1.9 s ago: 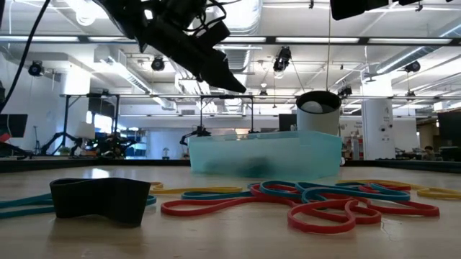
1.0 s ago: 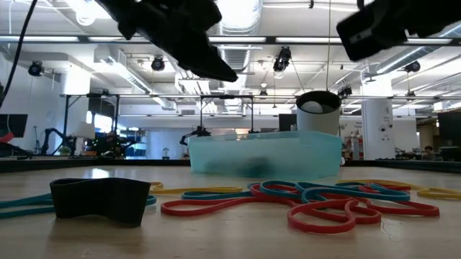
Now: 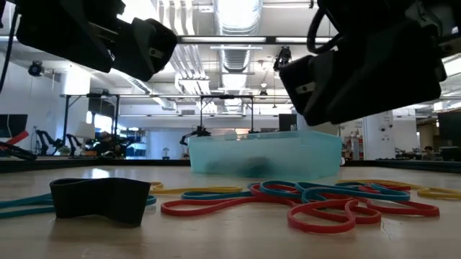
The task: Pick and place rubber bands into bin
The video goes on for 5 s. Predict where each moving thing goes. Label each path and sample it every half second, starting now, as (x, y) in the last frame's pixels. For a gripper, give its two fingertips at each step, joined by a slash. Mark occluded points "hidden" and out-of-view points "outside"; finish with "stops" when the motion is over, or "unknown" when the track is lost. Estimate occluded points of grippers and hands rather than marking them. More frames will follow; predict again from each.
blue rubber band: (354, 193) (354, 193) (354, 193) (354, 193) (354, 193) (353, 193) (355, 170) (360, 131) (341, 65) (290, 28) (255, 74)
red rubber band: (382, 201) (382, 201) (382, 201) (382, 201) (382, 201) (382, 201) (385, 200) (391, 198) (382, 177) (386, 201) (386, 201)
red rubber band: (311, 209) (311, 209) (311, 209) (311, 209) (311, 209) (311, 209) (316, 209) (324, 210) (328, 211) stops
robot's right gripper: (328, 118)/(311, 121) (331, 155)/(314, 156) (332, 174)/(316, 174) (328, 177)/(316, 176) (328, 177)/(316, 176) (323, 183)/(310, 181) (326, 203)/(318, 201) (322, 141)/(321, 141) outside outside (250, 50)/(250, 50)

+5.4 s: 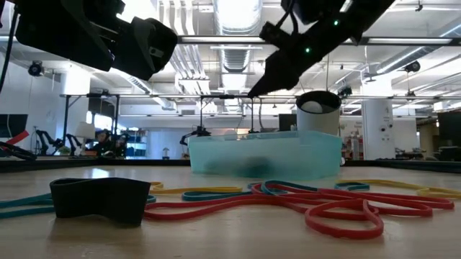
robot's left gripper: (149, 77)/(113, 68) (149, 77)/(113, 68) (154, 91)/(123, 86) (178, 95)/(162, 97) (180, 93)/(164, 94) (158, 134)/(142, 137) (170, 147)/(153, 151) (187, 174)/(170, 182) (194, 176)/(176, 181) (191, 190)/(175, 197) (182, 202)/(170, 207)
robot's right gripper: (249, 95)/(249, 95) (254, 106)/(256, 104) (273, 86)/(275, 86) (326, 55)/(322, 59) (395, 21)/(374, 31) (420, 25)/(391, 35) (434, 21)/(400, 33) (435, 22)/(403, 34) (435, 23)/(406, 34) stops

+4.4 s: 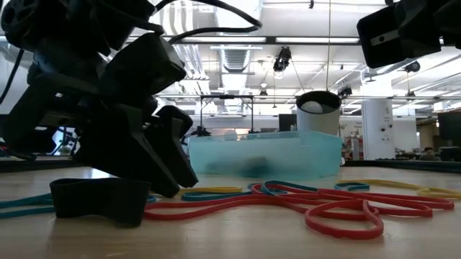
yellow rubber band: (190, 189) (190, 189) (190, 188) (191, 188) (191, 188) (191, 188) (191, 188) (191, 188) (191, 188) (192, 188) (197, 179)
robot's left gripper: (191, 190)/(174, 197) (183, 201)/(171, 206) (179, 205)/(166, 211) (172, 209)/(171, 209) (182, 183)/(182, 183) (188, 174)/(187, 175) (210, 171)/(199, 176) (213, 177)/(201, 182) (230, 196)/(218, 202) (223, 202)/(222, 203) (228, 186)/(228, 186)
robot's right gripper: (434, 24)/(407, 34) (433, 24)/(408, 34) (433, 25)/(408, 34) (432, 27)/(409, 35) (432, 30)/(410, 38) (433, 32)/(410, 40) (433, 32)/(410, 40) (433, 35)/(411, 43) (432, 39)/(410, 46) (432, 41)/(411, 49) (433, 46)/(412, 53)

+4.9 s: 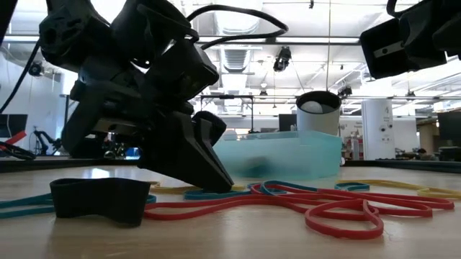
yellow rubber band: (194, 189) (210, 140) (225, 91) (235, 62) hidden hidden hidden hidden hidden hidden hidden
robot's left gripper: (227, 194)/(227, 194) (240, 141)/(240, 141) (256, 58)/(256, 58) (255, 34)/(255, 34) (252, 62)/(252, 62) (262, 86)/(262, 86) (274, 96)/(276, 97) (242, 69)/(240, 67) (157, 82)/(137, 77) (118, 92)/(87, 83) (101, 123)/(63, 118)
robot's right gripper: (433, 45)/(412, 52) (434, 48)/(412, 55) (433, 47)/(412, 54) (433, 47)/(412, 54) (434, 51)/(413, 58) (434, 51)/(413, 58) (435, 57)/(414, 63) (439, 69)/(418, 76) (402, 146)/(385, 145) (345, 103)/(328, 104) (285, 90)/(268, 91)

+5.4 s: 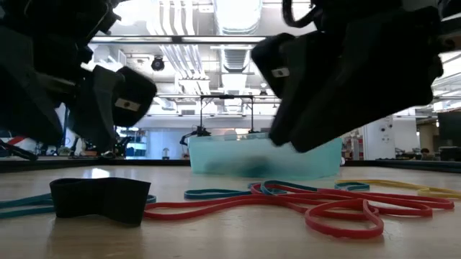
wide black rubber band: (100, 200) (120, 201) (156, 163) (213, 106) hidden hidden hidden hidden hidden hidden hidden
red rubber band: (386, 201) (386, 201) (386, 201) (386, 201) (386, 201) (386, 201) (386, 201) (385, 201) (384, 200) (385, 197) (389, 191)
red rubber band: (328, 211) (328, 211) (328, 211) (328, 211) (328, 211) (328, 211) (328, 211) (329, 210) (331, 209) (338, 205) (351, 194)
robot's left gripper: (102, 146)/(60, 143) (115, 207)/(66, 213) (146, 184)/(144, 184) (222, 93)/(222, 93) (235, 106)/(235, 106) (235, 110)/(238, 110) (225, 91)/(222, 89) (206, 79)/(194, 74) (204, 82)/(192, 77) stops
robot's right gripper: (297, 141)/(280, 138) (348, 119)/(330, 119) (363, 113)/(343, 114) (374, 137)/(355, 137) (375, 140)/(356, 140) (380, 149)/(361, 148) (367, 174)/(353, 171) (346, 166)/(326, 162) (341, 197)/(318, 189) (336, 198)/(336, 197) (335, 146)/(335, 146)

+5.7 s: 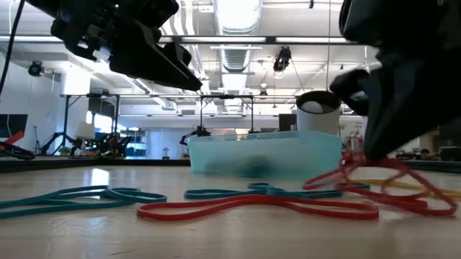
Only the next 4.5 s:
red rubber band: (395, 183) (396, 183) (397, 183) (396, 174) (369, 74) (314, 49) hidden hidden hidden hidden
red rubber band: (369, 180) (375, 186) (381, 192) (384, 190) (397, 190) (408, 199) stops
robot's right gripper: (369, 155)/(369, 155) (375, 184)/(371, 183) (375, 183)/(371, 182) (366, 141)/(366, 141) (356, 26)/(355, 26) (305, 10)/(305, 10) (272, 69)/(272, 69) (287, 114)/(288, 112) (298, 87)/(294, 88) (340, 108)/(322, 109)

